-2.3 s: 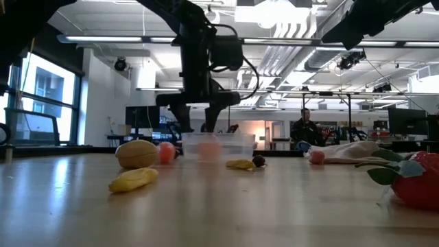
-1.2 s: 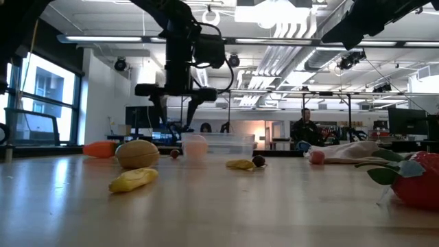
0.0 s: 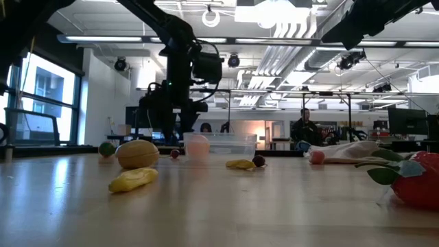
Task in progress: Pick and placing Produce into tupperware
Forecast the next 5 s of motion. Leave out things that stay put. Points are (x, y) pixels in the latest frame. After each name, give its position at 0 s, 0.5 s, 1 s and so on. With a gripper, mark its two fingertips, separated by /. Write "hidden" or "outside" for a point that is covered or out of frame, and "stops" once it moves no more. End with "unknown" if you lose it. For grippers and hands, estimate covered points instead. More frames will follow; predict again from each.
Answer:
small red cherry: (175, 154) (175, 154) (175, 154) (175, 154) (175, 154) (175, 154) (175, 154) (175, 154) (175, 154) (177, 150) (186, 134)
robot's left gripper: (168, 142)/(182, 141) (167, 150)/(181, 149) (175, 149)/(187, 149) (167, 148)/(181, 149) (170, 156)/(184, 155) (168, 156)/(181, 155) (168, 155)/(178, 155) (170, 155)/(178, 155) (173, 156)/(177, 155) (175, 155)/(180, 154) (181, 139)/(186, 138)

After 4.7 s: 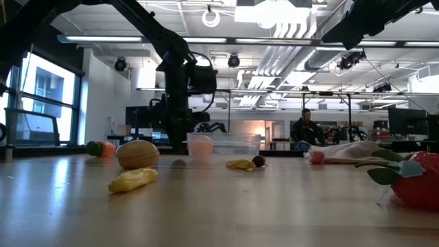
small red cherry: (178, 147) (191, 125) (208, 114) (215, 131) (212, 142) (212, 150) stops
robot's left gripper: (177, 152)/(182, 151) (184, 128)/(188, 127) (209, 113)/(214, 111) (214, 133)/(218, 131) (208, 146)/(212, 144) (207, 146)/(214, 143) (209, 141)/(219, 137) (188, 89)/(200, 89) (141, 84)/(154, 87) (98, 112)/(113, 111) (93, 127)/(112, 126)

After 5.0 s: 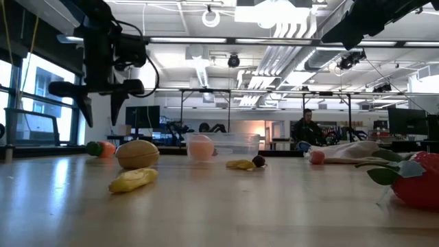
orange toy carrot: (101, 149) (101, 149) (101, 149) (101, 149) (101, 149) (101, 149) (101, 149) (100, 149) (99, 149) (102, 131) (134, 85)
robot's left gripper: (93, 127)/(112, 126) (84, 127)/(115, 127) (77, 141)/(103, 140) (84, 145)/(109, 146) (89, 151)/(114, 152) (95, 153)/(112, 154) (94, 156)/(109, 156) (94, 156)/(107, 156) (94, 156)/(107, 156) (96, 143)/(109, 143) (128, 95)/(141, 93)

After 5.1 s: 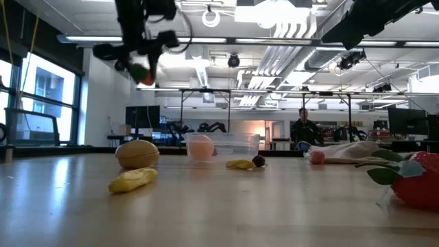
orange toy carrot: (142, 75) (193, 91) (217, 112) (224, 135) (227, 146) stops
robot's left gripper: (139, 85)/(152, 83) (195, 88)/(207, 85) (215, 124)/(228, 123) (219, 142)/(233, 141) (221, 148)/(235, 147) (219, 148)/(237, 147) (218, 129)/(237, 128) (211, 88)/(231, 90) (206, 85)/(227, 87) (147, 103)/(173, 108) (143, 119)/(163, 121)

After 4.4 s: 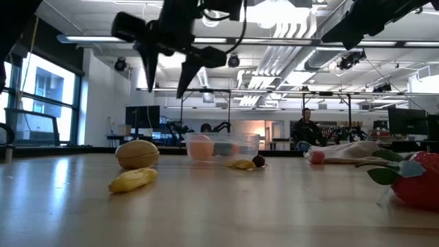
robot's left gripper: (152, 92)/(177, 98) (144, 119)/(166, 122) (140, 120)/(156, 122) (131, 135)/(157, 134) (124, 149)/(153, 146) (121, 161)/(150, 157) (125, 160)/(148, 157) (127, 173)/(146, 169) stops

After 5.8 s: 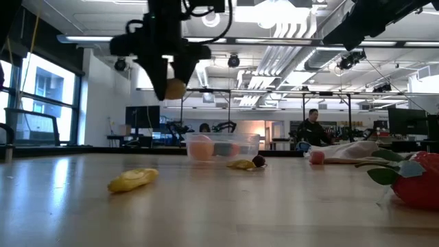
tan toy potato: (171, 89) (198, 104) (209, 125) (209, 132) (209, 137) (209, 142) stops
robot's left gripper: (163, 101)/(178, 99) (193, 114)/(207, 112) (203, 137)/(217, 133) (202, 141)/(216, 138) (201, 148)/(217, 145) (201, 146)/(221, 141) (203, 98)/(227, 97) (154, 84)/(191, 89) (106, 111)/(153, 120) (116, 115)/(165, 115) (111, 141)/(168, 144)

